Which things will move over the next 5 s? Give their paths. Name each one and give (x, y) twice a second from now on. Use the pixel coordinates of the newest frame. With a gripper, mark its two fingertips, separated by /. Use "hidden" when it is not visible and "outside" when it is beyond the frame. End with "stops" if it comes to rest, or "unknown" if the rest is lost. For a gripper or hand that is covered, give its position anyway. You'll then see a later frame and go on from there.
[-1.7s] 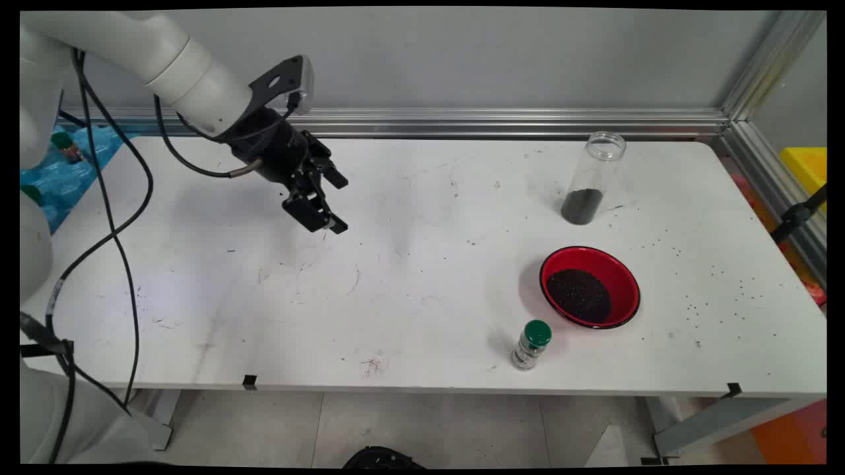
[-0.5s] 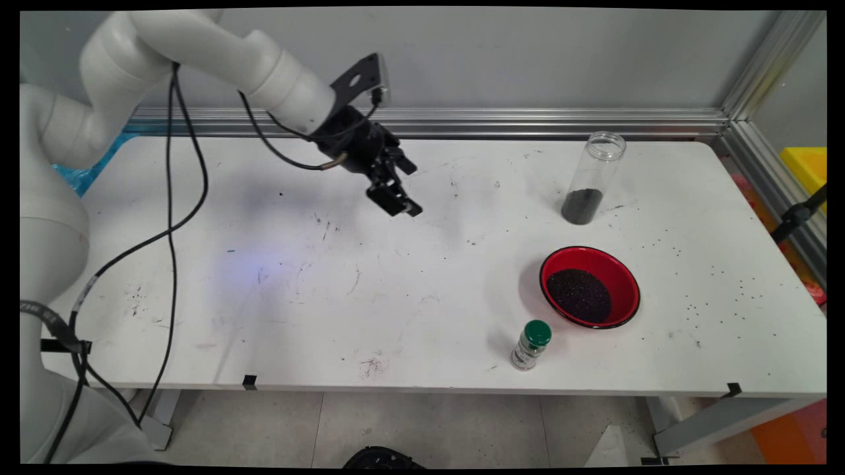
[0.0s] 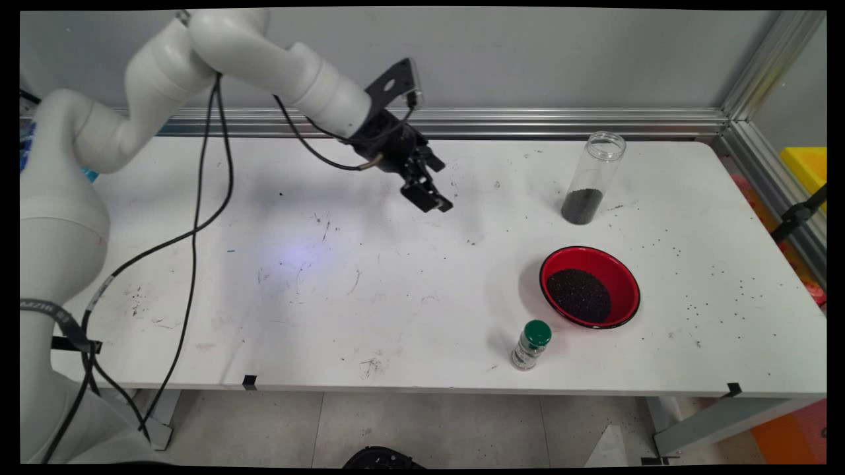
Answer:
black robot gripper: (450, 206)/(442, 166) (476, 206)/(467, 167) (502, 206)/(491, 168) (527, 206)/(515, 169) (549, 208)/(537, 173) (568, 209)/(554, 175) (582, 210)/(569, 176) (592, 211)/(579, 179) (595, 209)/(585, 182) stops

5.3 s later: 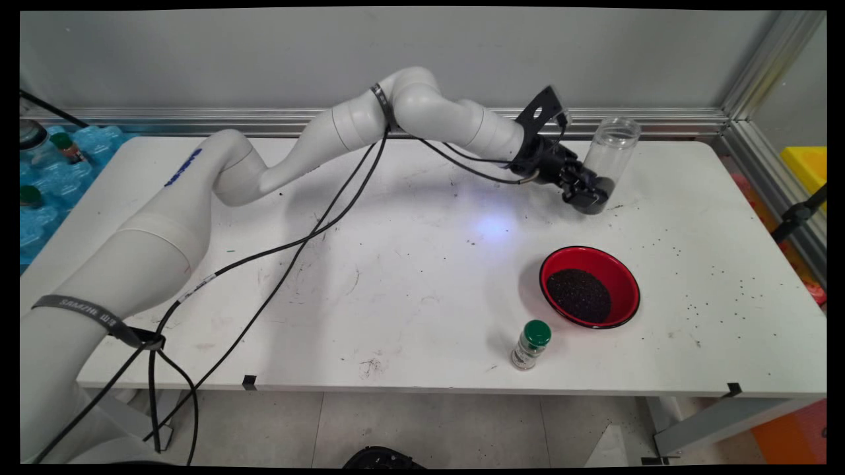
clear plastic jar: (606, 165) (623, 147) (639, 131) (644, 128) (637, 140) (630, 159) (623, 178) (622, 189) (624, 194) (625, 200) (628, 200)
black robot gripper: (606, 199)/(598, 178) (620, 183)/(611, 160) (631, 168)/(623, 143) (627, 164)/(626, 132) (617, 168)/(628, 131) (612, 173)/(632, 137) (608, 179)/(635, 144) (611, 181)/(640, 150) (620, 182)/(646, 156) (628, 183)/(652, 161) (635, 182)/(657, 163)

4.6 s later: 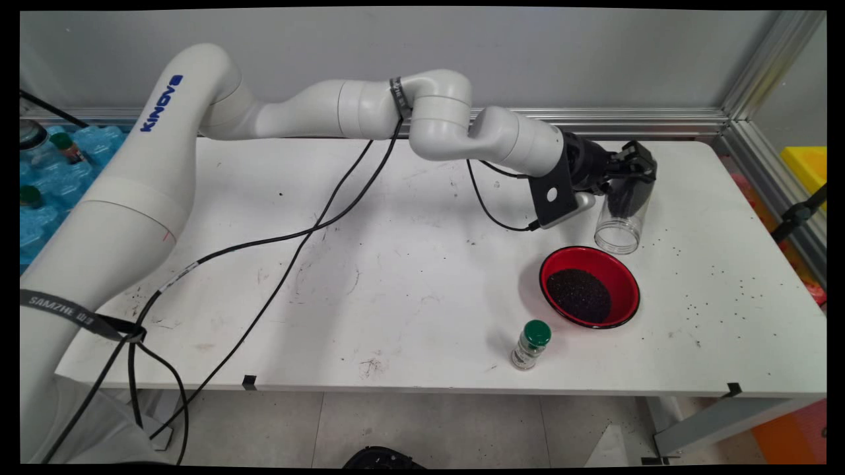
black robot gripper: (630, 183)/(654, 162) (637, 182)/(658, 163) (643, 181)/(663, 164) (649, 179)/(666, 162) (652, 176)/(669, 160) (654, 175)/(671, 160) stops

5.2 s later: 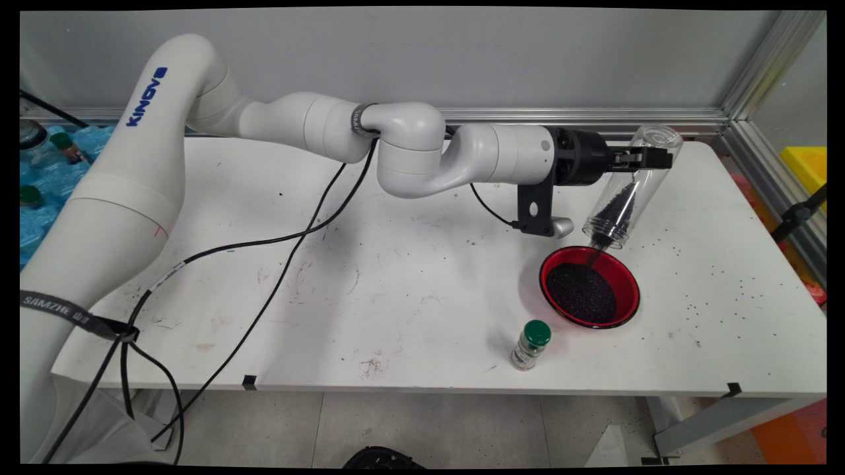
clear plastic jar: (634, 186) (635, 186) (636, 186) (636, 186) (636, 186) (636, 186) (635, 185) (631, 182) (621, 184) (611, 186) (606, 183)
black robot gripper: (659, 172)/(673, 158) (660, 172)/(675, 159) (662, 172)/(676, 160) (663, 173)/(677, 161) (663, 173)/(677, 161) (663, 173)/(677, 161) (658, 171)/(674, 157) (646, 167)/(666, 148) (626, 166)/(649, 145) (604, 168)/(630, 141) (589, 173)/(619, 139)

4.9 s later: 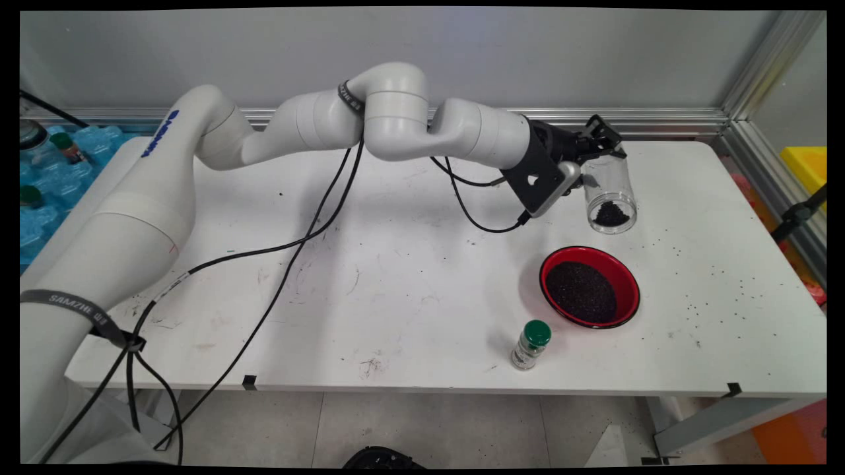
clear plastic jar: (606, 183) (604, 180) (602, 174) (603, 159) (606, 146) (606, 135) (605, 134) (606, 142) (603, 155) (599, 166) (595, 174)
black robot gripper: (590, 172)/(621, 139) (580, 181)/(610, 142) (574, 188)/(600, 144) (582, 184)/(593, 141) (591, 177)/(589, 137) (596, 171)/(585, 136) (601, 171)/(587, 140) (606, 179)/(590, 149) (603, 189)/(591, 162) (599, 199)/(587, 173) (595, 207)/(584, 180)

